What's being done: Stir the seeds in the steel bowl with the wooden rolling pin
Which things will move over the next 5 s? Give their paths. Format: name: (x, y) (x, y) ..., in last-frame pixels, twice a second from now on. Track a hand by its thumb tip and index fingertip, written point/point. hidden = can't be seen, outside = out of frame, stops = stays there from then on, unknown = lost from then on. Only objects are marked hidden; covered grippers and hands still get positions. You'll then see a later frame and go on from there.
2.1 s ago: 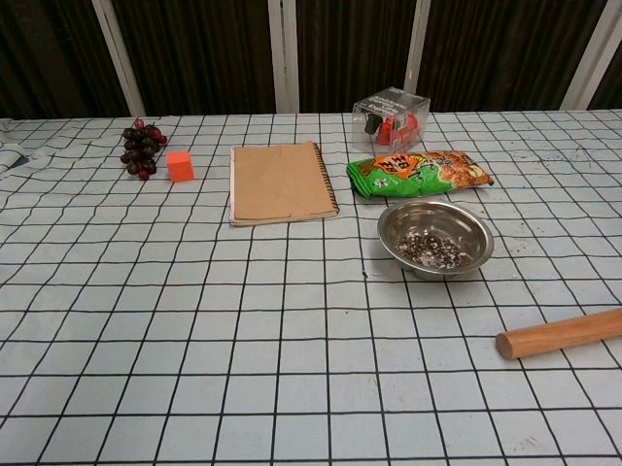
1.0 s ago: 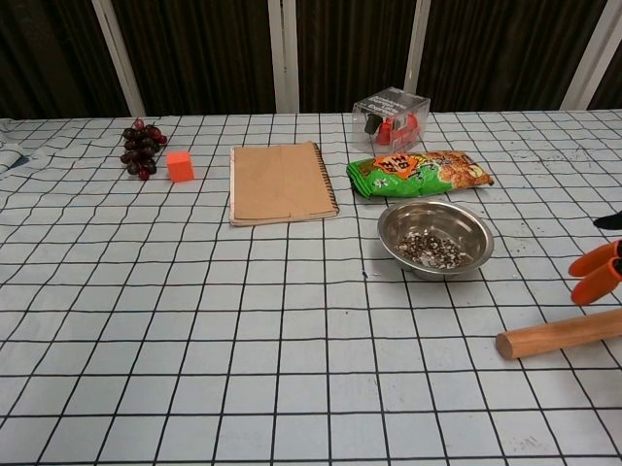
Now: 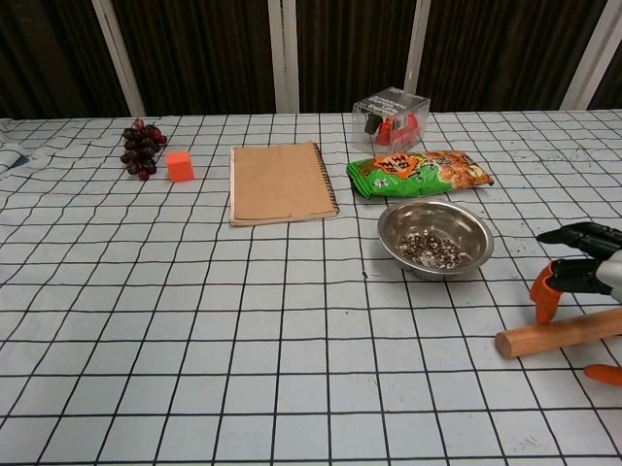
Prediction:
wooden rolling pin: (564, 334) (564, 334) (564, 334) (565, 336) (565, 339) (565, 340) (567, 322) (586, 195) hidden (593, 115) (549, 95)
five-fingered robot hand: (586, 371)/(542, 322) (568, 364)/(534, 322) (554, 357)/(527, 321) (546, 360)/(531, 331) (543, 361)/(532, 334) (545, 360)/(536, 331) (549, 342)/(538, 313) (577, 214)/(580, 180) outside outside (539, 15)/(568, 14)

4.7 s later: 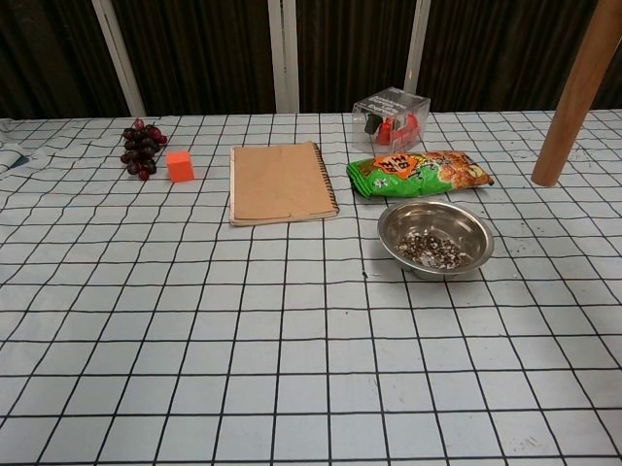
wooden rolling pin: (580, 89) (529, 98) (500, 114) (475, 133) (463, 150) (463, 137) (468, 128) (465, 145) (464, 155) (462, 150) (476, 110)
five-fingered robot hand: outside (539, 15)/(568, 14) (505, 46)/(534, 36) (476, 75)/(504, 60) (462, 93)/(489, 79) (463, 78)/(491, 64) (471, 68)/(501, 57) (469, 86)/(497, 76) (468, 97)/(497, 87) (465, 93)/(494, 81) (489, 45)/(518, 38)

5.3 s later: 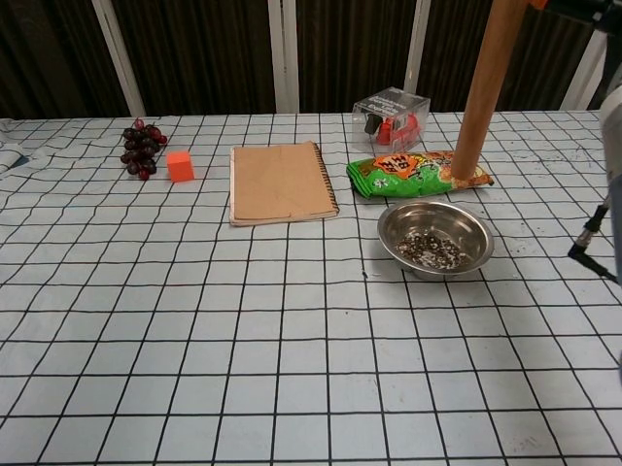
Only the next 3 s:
wooden rolling pin: (492, 74) hidden hidden (614, 258) (608, 275) (592, 292) (583, 309)
five-fingered robot hand: (515, 0)/(544, 0) outside outside outside (620, 290)/(618, 265) (620, 286)/(603, 232) outside

